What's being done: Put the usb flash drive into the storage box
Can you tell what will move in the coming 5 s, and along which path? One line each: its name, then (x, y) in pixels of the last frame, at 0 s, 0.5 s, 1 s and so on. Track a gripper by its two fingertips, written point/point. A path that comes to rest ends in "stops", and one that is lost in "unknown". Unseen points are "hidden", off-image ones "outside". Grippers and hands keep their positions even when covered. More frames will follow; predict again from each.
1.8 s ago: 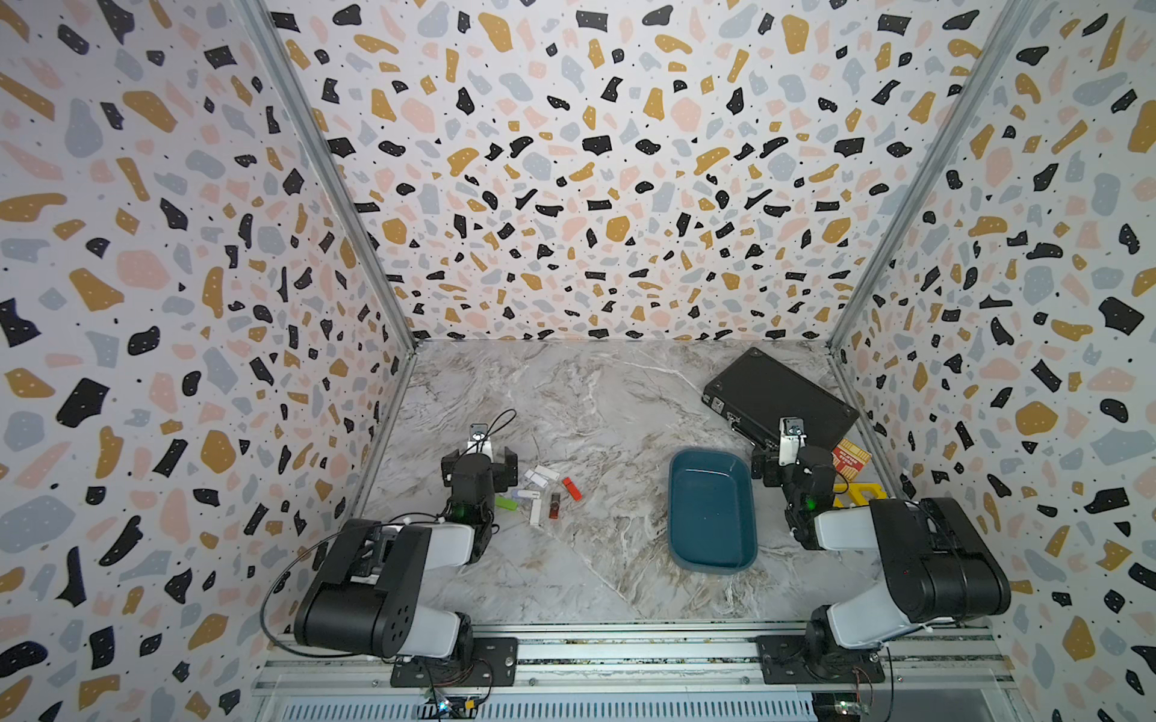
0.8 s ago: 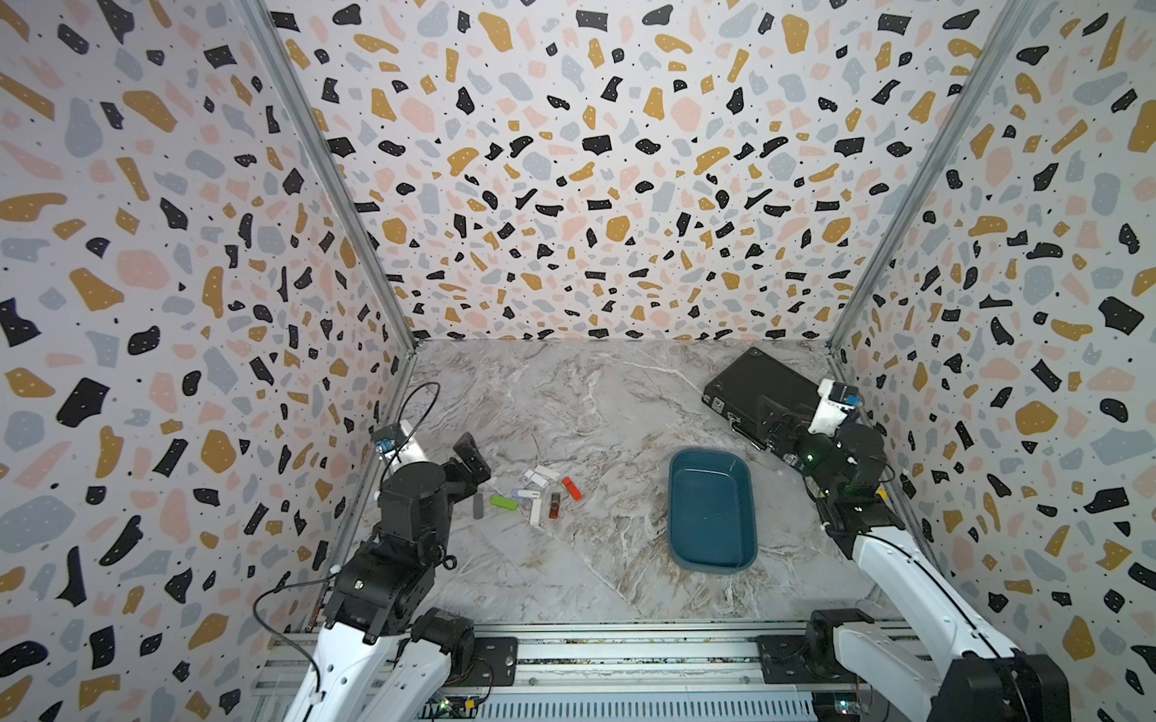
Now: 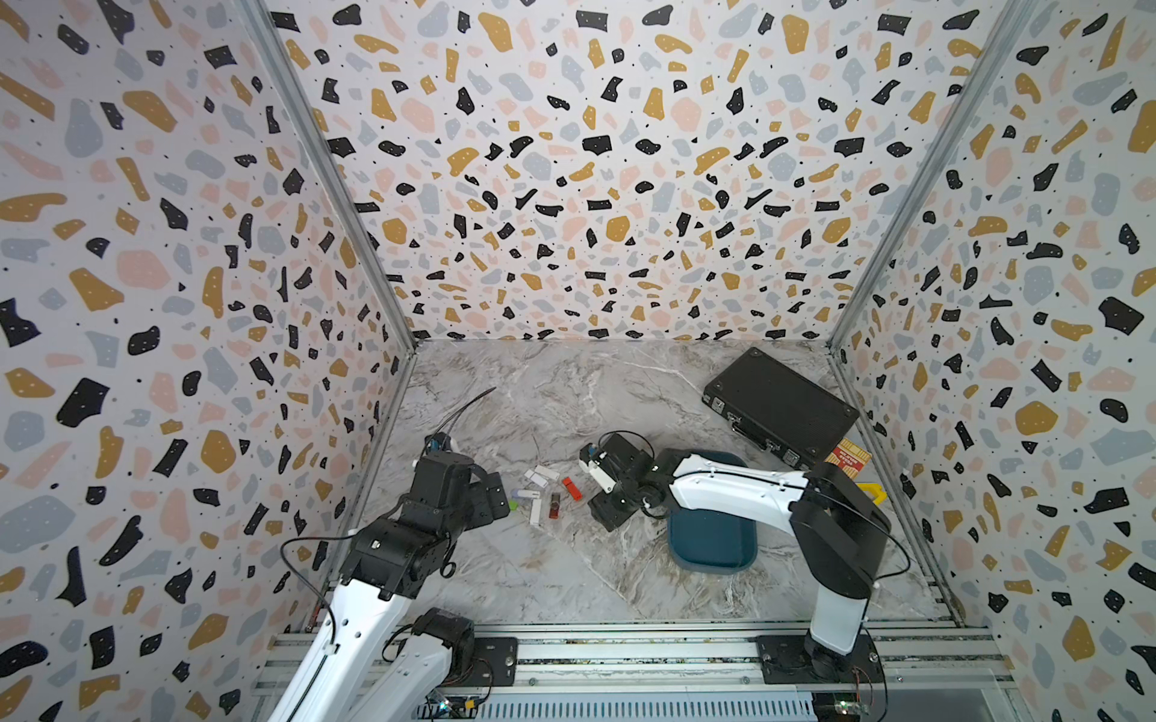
bright red flash drive: (573, 487) hidden hidden hidden hidden hidden (688, 489) stops
left gripper: (466, 480)/(499, 480) (468, 480)/(500, 480) (469, 480)/(502, 480) (464, 477)/(497, 477) (466, 480)/(500, 480) (476, 483)/(509, 483) (502, 493)/(533, 491) (531, 505)/(560, 506) (544, 508)/(567, 510) (548, 507)/(564, 508) (588, 498)/(601, 500)
right gripper: (594, 509)/(609, 493) (565, 502)/(583, 486) (563, 498)/(578, 484) (565, 491)/(576, 482) (692, 449)/(703, 442) (686, 484)/(697, 476) (690, 486)/(706, 477) (697, 488)/(713, 479) (699, 489)/(715, 480) (699, 489)/(715, 480) (718, 480)/(732, 469)

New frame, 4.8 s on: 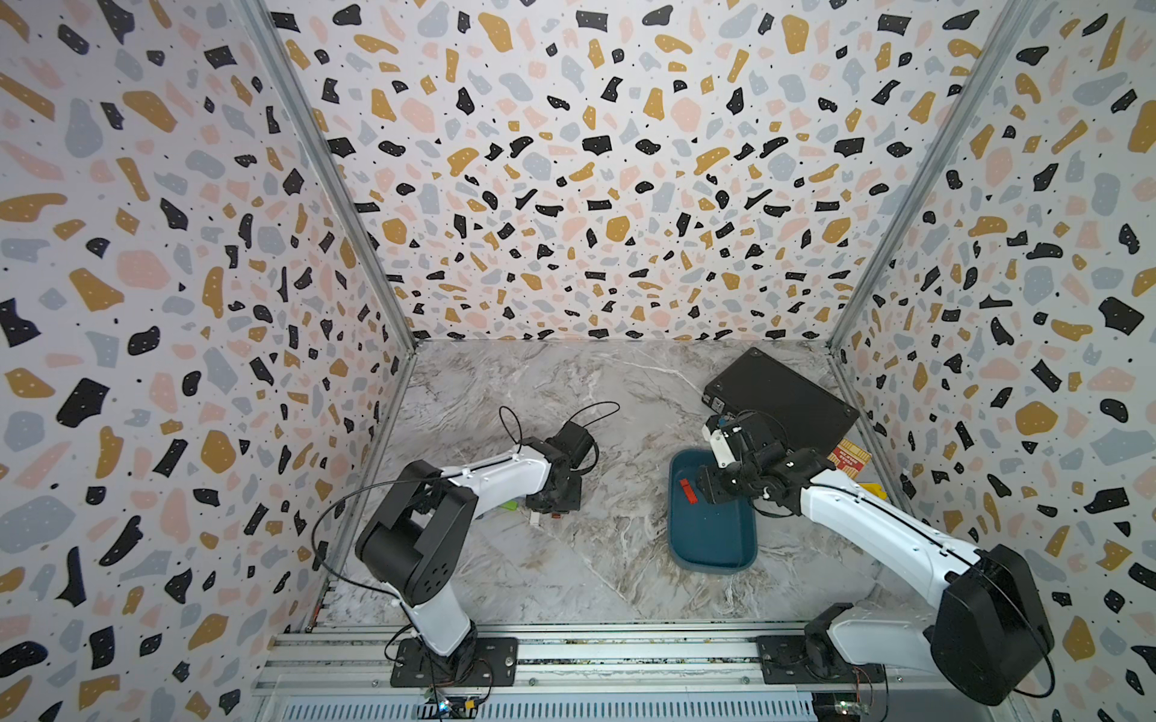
left gripper: (549, 507)/(562, 507) (634, 497)/(645, 500) (706, 501)/(717, 506) (673, 478)/(693, 483) (611, 456)/(633, 460) (460, 482)/(487, 482) (448, 494)/(475, 494) stops
right gripper: (699, 489)/(715, 480) (743, 477)/(755, 463) (787, 476)/(798, 462) (771, 474)/(782, 459) (734, 471)/(747, 457) (587, 515)/(603, 500) (537, 523)/(557, 514) (525, 518)/(545, 513) stops

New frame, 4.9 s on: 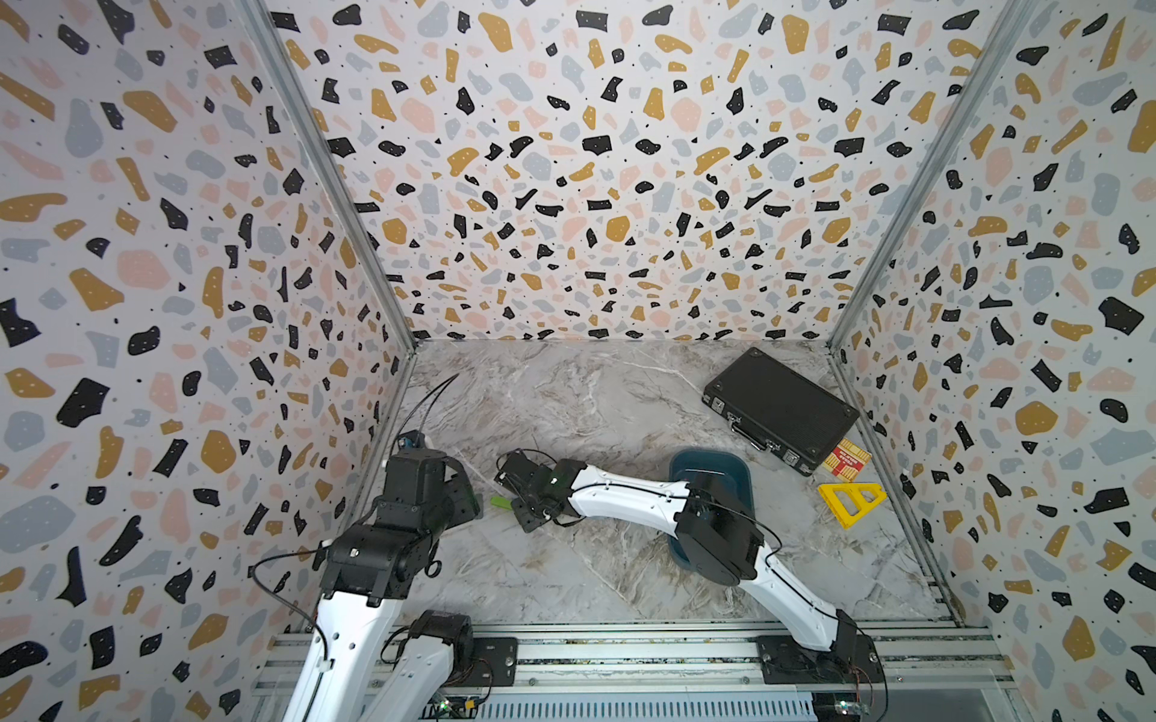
left gripper: (446, 496)/(473, 496) (450, 495)/(477, 495) (464, 496)/(489, 495) (478, 506)/(504, 502) (477, 508)/(502, 502) (476, 512)/(502, 506) (472, 514)/(499, 505) (469, 513)/(496, 503) (468, 510)/(492, 502) (470, 508)/(486, 504) (485, 501)/(497, 499)
right gripper: (526, 516)/(540, 513) (527, 516)/(540, 513) (627, 480)/(639, 475) (708, 486)/(721, 481) stops

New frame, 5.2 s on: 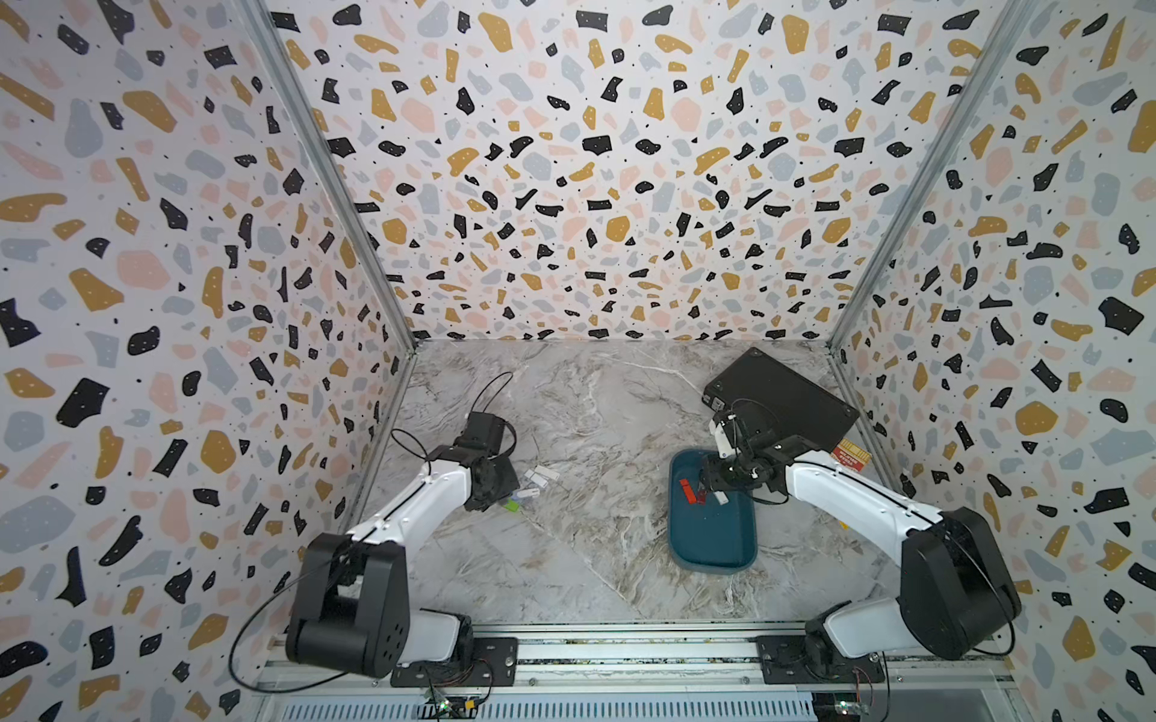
left gripper: (495, 496)/(508, 495) (628, 521)/(641, 522) (688, 532)/(701, 536) (685, 505)/(709, 503) (458, 496)/(483, 496) (450, 512)/(475, 512) (448, 514)/(473, 514) (450, 512)/(476, 512) (469, 508)/(494, 507) (498, 508)/(523, 504) (507, 512)/(532, 507)
right gripper: (706, 486)/(726, 478) (751, 460)/(766, 447) (759, 464)/(773, 451) (742, 465)/(757, 453) (610, 487)/(627, 474) (568, 494)/(583, 479) (549, 481)/(562, 469) (544, 476)/(554, 466) (603, 476)/(613, 468) (704, 486)/(716, 480) (702, 511)/(718, 504)

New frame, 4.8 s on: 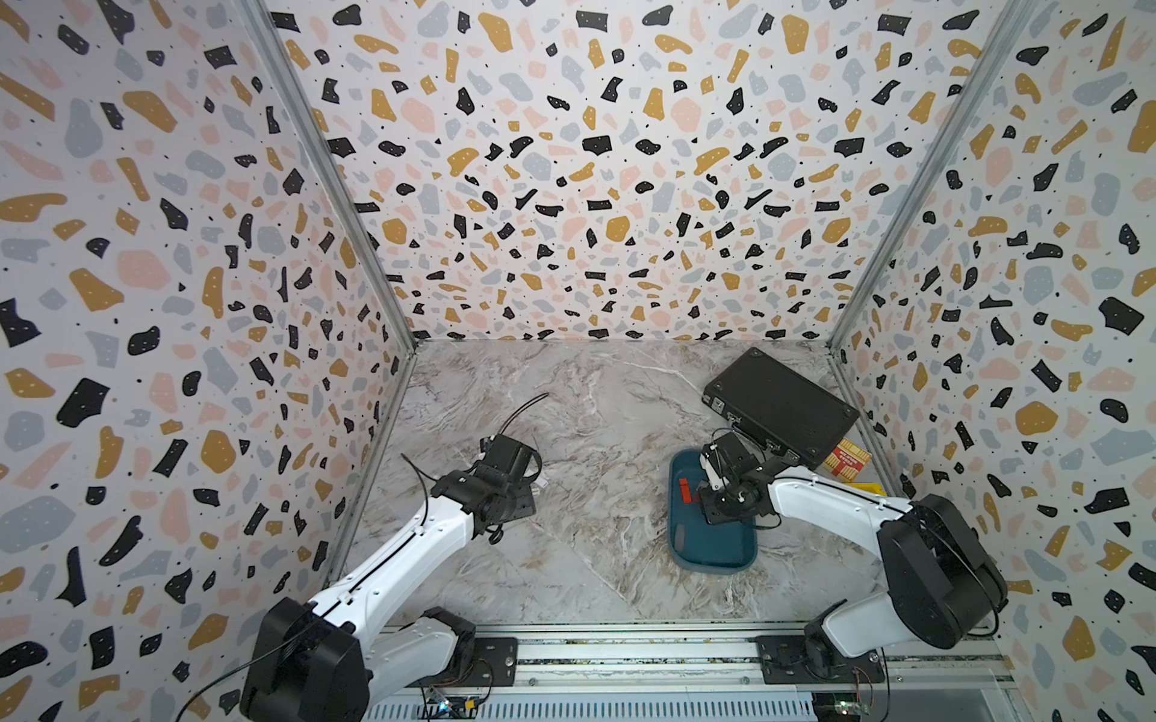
left gripper: (506, 511)/(531, 507) (507, 514)/(532, 507) (501, 513)/(524, 504) (497, 509)/(520, 502) (497, 509)/(516, 498) (500, 509)/(511, 498) (502, 511)/(513, 500) (559, 506)/(570, 497) (692, 517)/(702, 508) (690, 522)/(701, 512) (611, 518)/(627, 508)
right gripper: (704, 511)/(717, 505) (699, 511)/(719, 502) (697, 511)/(717, 502) (695, 513)/(715, 504) (695, 513)/(715, 504) (695, 513)/(715, 504) (695, 513)/(715, 504) (708, 501)/(727, 491) (754, 470)/(769, 458) (759, 475)/(774, 463) (686, 480)/(701, 468)

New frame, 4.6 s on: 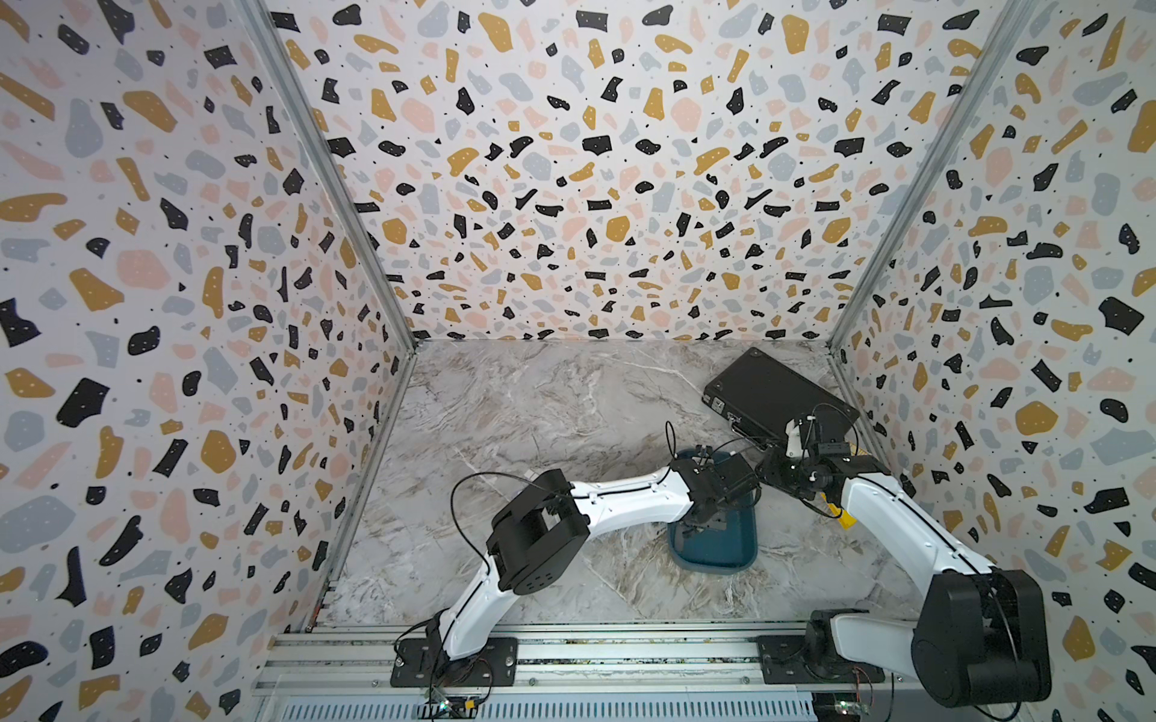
white flash drive: (536, 480) (536, 480) (536, 480) hidden hidden hidden hidden hidden hidden (730, 520) (730, 520)
left gripper: (690, 523)/(701, 513) (591, 516)/(608, 507) (492, 510)/(515, 502) (459, 507)/(484, 500) (459, 507)/(484, 500) (460, 507)/(485, 500) (474, 509)/(498, 500) (493, 513)/(516, 502) (511, 514)/(535, 505) (527, 516)/(551, 505) (529, 503)/(552, 491)
right gripper: (760, 477)/(775, 464) (668, 481)/(683, 469) (575, 486)/(591, 473) (531, 482)/(547, 470) (529, 485)/(542, 475) (543, 482)/(552, 473) (685, 456)/(696, 449) (719, 520)/(730, 513) (717, 522)/(733, 513) (712, 509)/(730, 500) (712, 509)/(730, 500)

